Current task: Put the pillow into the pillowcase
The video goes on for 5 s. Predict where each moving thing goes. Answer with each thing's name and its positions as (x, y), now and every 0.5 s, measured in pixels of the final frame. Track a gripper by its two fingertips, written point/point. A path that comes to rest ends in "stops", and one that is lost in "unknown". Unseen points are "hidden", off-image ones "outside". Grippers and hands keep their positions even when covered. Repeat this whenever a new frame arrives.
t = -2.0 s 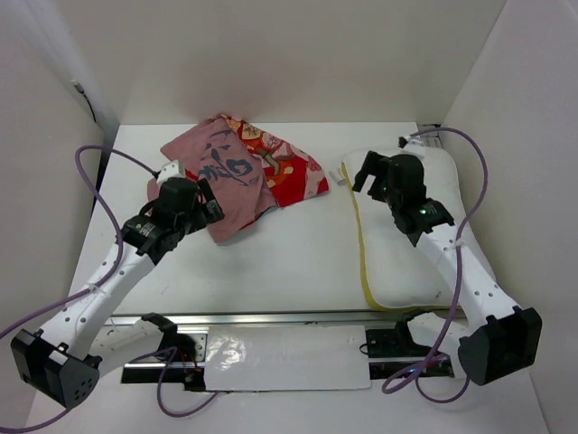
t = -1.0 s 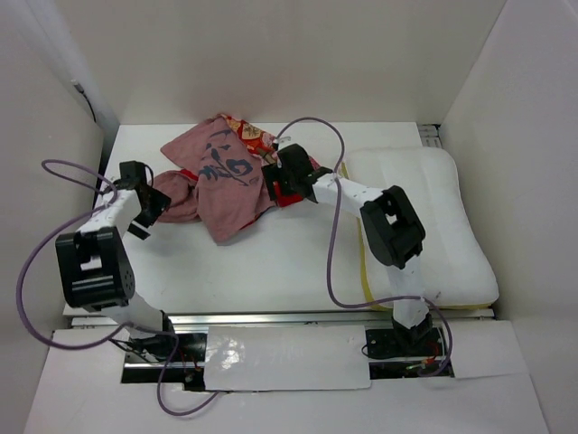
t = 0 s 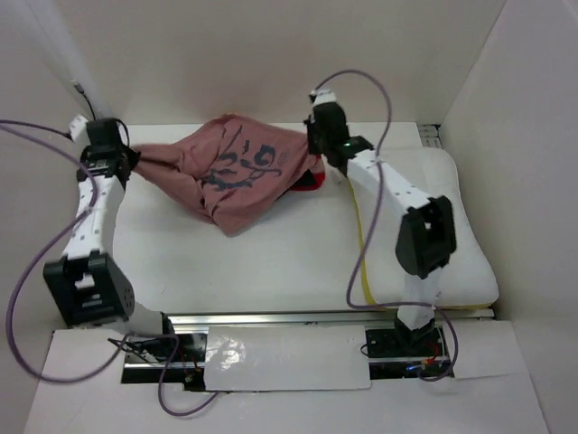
pink and red printed pillowcase: (233, 170) (216, 160) (234, 196) (239, 199) (239, 199) (239, 199) (231, 182) (231, 159) (226, 168) (210, 80) (211, 173)
robot's left gripper: (127, 159)/(127, 159) outside (95, 173)/(95, 173) (125, 206)/(125, 206) (127, 211)/(127, 211) (125, 213)/(125, 213) (112, 184)/(112, 184) (37, 104)/(37, 104) (92, 76)/(92, 76) (55, 48)/(55, 48) (124, 229)/(124, 229)
robot's right gripper: (314, 141)/(314, 141) (399, 70)/(399, 70) (317, 121)/(321, 120) (280, 198)/(305, 187) (279, 280)/(299, 264) (281, 262)/(288, 258) (314, 189)/(314, 189) (396, 56)/(396, 56) (346, 60)/(346, 60) (353, 34)/(353, 34) (314, 204)/(315, 204)

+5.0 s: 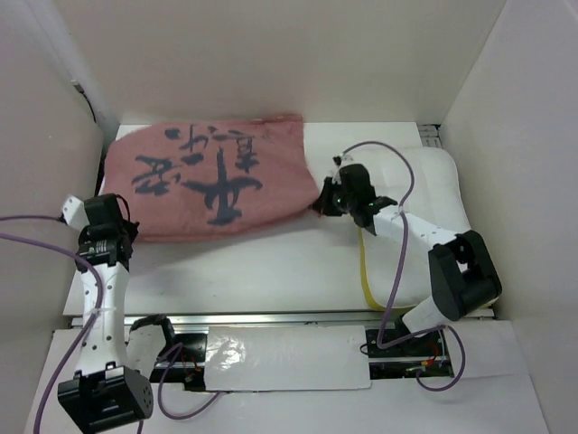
pink and red printed pillowcase: (211, 180) (207, 215) (202, 231) (201, 234) (201, 234) (201, 234) (201, 234) (201, 234) (199, 235) (196, 235) (194, 235)
white pillow with yellow edge: (415, 228) (415, 228) (415, 228) (415, 228) (416, 228) (416, 228) (408, 232) (398, 238) (382, 245) (368, 252) (362, 254)
robot's left gripper: (124, 229)/(124, 229) (122, 256)/(124, 248) (105, 225)/(119, 193) (217, 200)/(246, 193) (286, 217)/(312, 226) (295, 232)/(307, 237) (301, 231)/(301, 231) (301, 219)/(301, 219) (298, 205)/(298, 205) (295, 203)/(295, 203) (285, 210)/(285, 210)
robot's right gripper: (314, 205)/(314, 205) (296, 264)/(297, 264) (286, 303)/(303, 284) (320, 220)/(350, 219) (377, 149)/(403, 160) (387, 165)/(388, 165) (380, 178)/(380, 178) (382, 181)/(382, 181) (346, 204)/(346, 204) (313, 219)/(313, 219) (313, 216)/(313, 216)

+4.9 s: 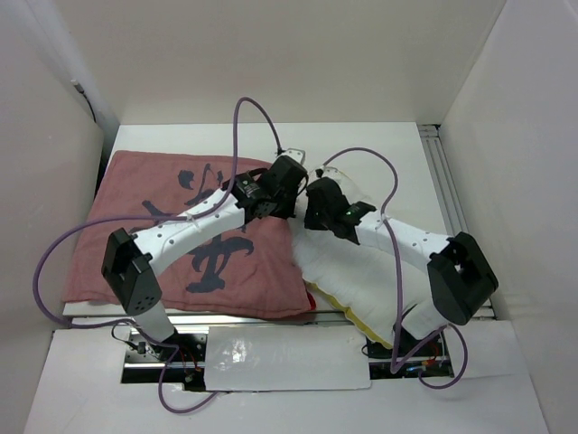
pink and red printed pillowcase: (193, 235) (197, 235) (192, 233) (186, 233) (183, 232) (182, 232) (182, 233) (182, 233) (188, 227) (194, 223) (197, 221)
white pillow with yellow edge: (359, 255) (371, 251) (360, 255) (353, 260) (344, 255) (343, 254) (333, 257) (325, 258) (330, 256) (331, 253) (331, 250)
robot's left gripper: (287, 209)/(287, 209) (287, 208)/(287, 208) (287, 195)/(287, 195) (282, 198)/(282, 198) (273, 200)/(273, 200) (270, 196)/(270, 196) (270, 185)/(270, 185) (266, 185)/(266, 185) (299, 205)/(299, 205) (317, 205)/(322, 207) (273, 211)/(303, 220)
robot's right gripper: (309, 219)/(309, 219) (331, 201)/(331, 201) (308, 229)/(308, 229) (282, 244)/(302, 238) (321, 206)/(348, 202) (301, 190)/(310, 186) (292, 205)/(292, 205) (273, 222)/(273, 222) (283, 199)/(283, 199) (294, 171)/(301, 173) (338, 184)/(361, 194)

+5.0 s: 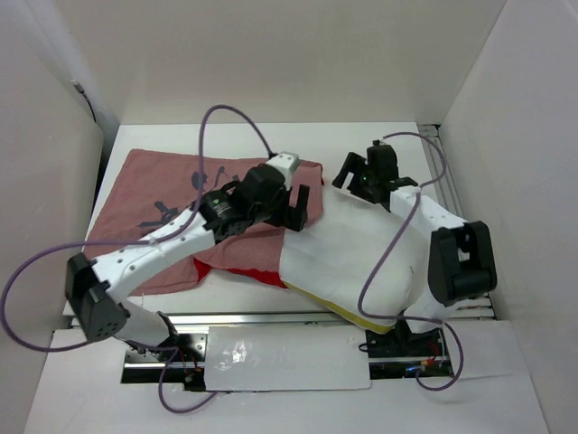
white pillow with yellow edge: (331, 250) (331, 250) (331, 250) (327, 248) (326, 247) (326, 247) (318, 237) (314, 236) (315, 240) stops
robot's left gripper: (277, 208)/(307, 217) (265, 267)/(286, 275) (268, 272)/(268, 272) (261, 272)/(261, 272) (250, 256)/(276, 260) (260, 264)/(260, 264) (277, 276)/(277, 276) (295, 297)/(295, 297) (277, 243)/(301, 250) (299, 152)/(328, 159) (294, 169)/(305, 172)
robot's right gripper: (335, 183)/(357, 193) (308, 245)/(335, 238) (299, 297)/(322, 279) (301, 272)/(301, 272) (295, 267)/(295, 267) (296, 266)/(296, 266) (287, 248)/(287, 248) (286, 252)/(286, 251) (326, 217)/(354, 223) (358, 177)/(382, 181) (338, 197)/(355, 188)

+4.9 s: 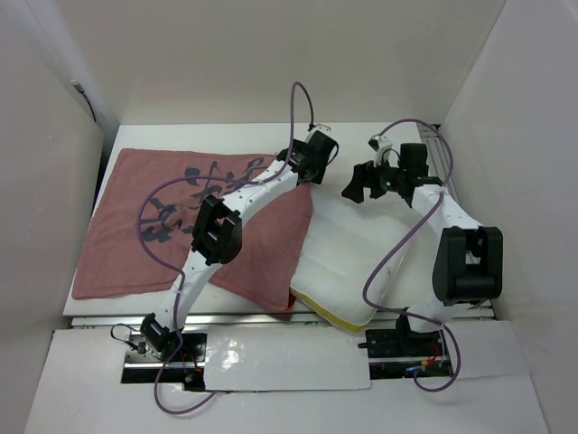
pink and red printed pillowcase: (199, 224) (199, 224) (207, 219) (199, 212) (195, 209) (195, 208) (195, 207) (194, 205) (194, 204) (195, 204) (196, 208)
white pillow with yellow edge: (317, 242) (315, 241) (306, 235) (290, 225) (284, 222) (288, 225) (289, 225) (289, 225) (284, 219) (275, 214) (277, 221)
robot's left gripper: (291, 168)/(311, 174) (303, 165)/(303, 165) (323, 157)/(323, 157) (319, 158)/(319, 158) (309, 154)/(321, 157) (290, 186)/(319, 194) (224, 300)/(254, 304) (248, 290)/(253, 290) (269, 285)/(269, 285) (288, 290)/(288, 290) (274, 260)/(300, 271)
robot's right gripper: (342, 193)/(361, 184) (326, 206)/(326, 206) (315, 194)/(315, 194) (299, 187)/(299, 187) (299, 183)/(317, 176) (309, 221)/(338, 213) (285, 293)/(309, 269) (292, 289)/(315, 271) (285, 265)/(285, 265) (282, 252)/(282, 252) (291, 231)/(319, 224)

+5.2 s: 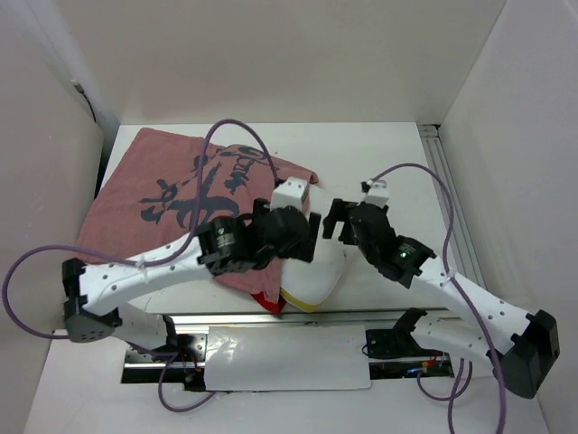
pink and red printed pillowcase: (197, 210) (197, 210) (197, 210) (197, 210) (199, 210) (211, 204) (219, 196) (209, 191) stops
white pillow with yellow edge: (278, 224) (278, 224) (278, 224) (278, 224) (276, 223) (256, 213) (250, 199) (244, 192) stops
robot's left gripper: (278, 231)/(312, 240) (302, 164)/(330, 173) (306, 168)/(313, 172) (300, 174)/(316, 182) (310, 174)/(310, 174) (331, 154)/(331, 154) (337, 145)/(337, 145) (329, 159)/(354, 173) (256, 212)/(287, 218) (230, 279)/(259, 282) (246, 264)/(246, 264)
robot's right gripper: (326, 219)/(356, 223) (365, 206)/(387, 221) (347, 217)/(368, 229) (344, 220)/(365, 232) (339, 226)/(344, 229) (311, 211)/(311, 211) (294, 184)/(294, 184) (311, 197)/(333, 198) (314, 227)/(339, 226) (281, 263)/(303, 251) (275, 257)/(281, 253)

